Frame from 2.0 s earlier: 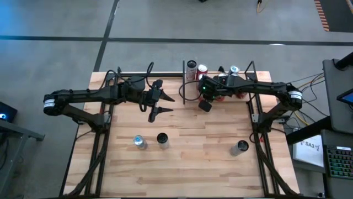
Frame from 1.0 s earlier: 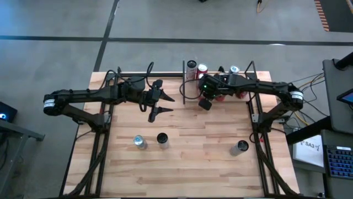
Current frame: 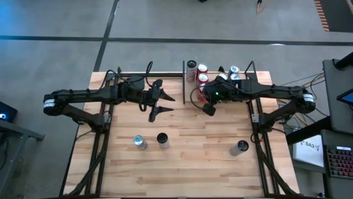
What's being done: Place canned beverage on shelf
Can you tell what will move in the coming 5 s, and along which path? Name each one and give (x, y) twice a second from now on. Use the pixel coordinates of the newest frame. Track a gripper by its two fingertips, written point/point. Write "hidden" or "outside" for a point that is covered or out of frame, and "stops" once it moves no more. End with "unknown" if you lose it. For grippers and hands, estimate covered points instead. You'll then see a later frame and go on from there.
robot's left gripper: (175, 101)/(174, 109) (175, 100)/(174, 108) (176, 99)/(175, 107) (176, 99)/(175, 107) (181, 100)/(180, 108) (181, 98)/(180, 106) (179, 97)/(178, 105) (176, 96)/(175, 104) stops
robot's right gripper: (204, 96)/(204, 96) (204, 102)/(204, 102) (206, 109)/(206, 109) (204, 113)/(204, 113) (194, 115)/(194, 115) (184, 121)/(184, 121) (175, 127)/(175, 127) (167, 133)/(167, 133) (166, 133)/(166, 133) (168, 139)/(165, 129) (167, 141)/(164, 127)

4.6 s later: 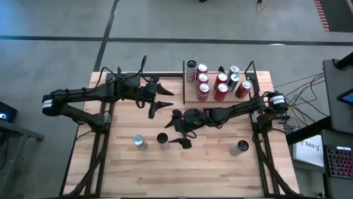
silver can with black lid: (163, 141) (162, 140) (162, 140) (162, 140) (162, 139) (167, 132) (175, 123) (186, 114) (194, 112) (198, 109) (199, 105)
robot's right gripper: (169, 141)/(165, 128) (166, 142)/(162, 128) (163, 143)/(159, 130) (162, 143)/(158, 133) (162, 141)/(159, 132) (166, 133)/(164, 124) (173, 120)/(175, 111) (184, 111)/(189, 104) (193, 110)/(200, 104) (198, 105)/(205, 100) (196, 101)/(203, 96)

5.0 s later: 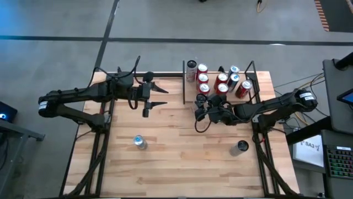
silver can with black lid: (199, 105) (196, 103) (193, 101) (190, 100) (192, 98) (192, 97) (191, 97) (192, 95) (192, 94) stops
robot's right gripper: (196, 101)/(203, 96) (193, 100)/(200, 95) (190, 99)/(197, 93) (187, 97)/(194, 92) (189, 95)/(197, 91) (189, 94)/(196, 90) (189, 92)/(196, 89) (189, 91)/(196, 87) (189, 90)/(197, 86) (189, 88)/(198, 85) (188, 86)/(198, 82)

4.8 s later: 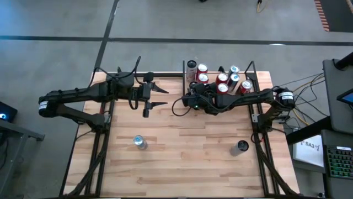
robot's right gripper: (189, 88)/(199, 83) (186, 84)/(196, 79) (184, 91)/(188, 85) (198, 99)/(198, 99) (199, 93)/(199, 93) (197, 88)/(197, 88) (195, 91)/(195, 91) (193, 88)/(193, 88) (194, 91)/(194, 91) (193, 91)/(193, 91) (191, 87)/(191, 87)

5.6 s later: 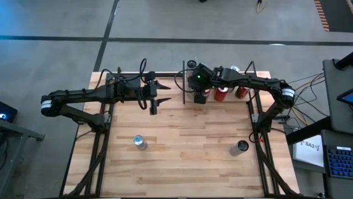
robot's right gripper: (193, 87)/(193, 87) (192, 85)/(192, 85) (192, 84)/(192, 84) (191, 83)/(191, 83) (192, 81)/(192, 81) (191, 79)/(191, 79) (192, 80)/(192, 80) (192, 81)/(192, 81) (191, 80)/(191, 80) stops

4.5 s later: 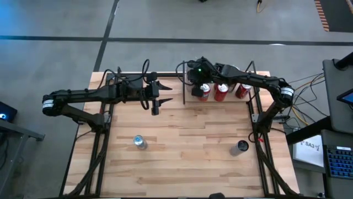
robot's left gripper: (172, 90)/(172, 98) (172, 89)/(172, 98) (172, 90)/(172, 98) (172, 90)/(172, 98) (172, 90)/(173, 98) (172, 90)/(173, 98) (172, 90)/(173, 98) (172, 90)/(173, 98) (170, 99)/(169, 107) (162, 113)/(161, 120) (144, 130)/(144, 137)
robot's right gripper: (191, 78)/(191, 78) (191, 77)/(191, 77) (191, 77)/(191, 77) (191, 76)/(191, 76) (189, 82)/(189, 82) (189, 95)/(189, 95) (190, 109)/(190, 109) (196, 117)/(196, 117) (203, 128)/(203, 128) (208, 134)/(208, 134) (208, 134)/(208, 134)

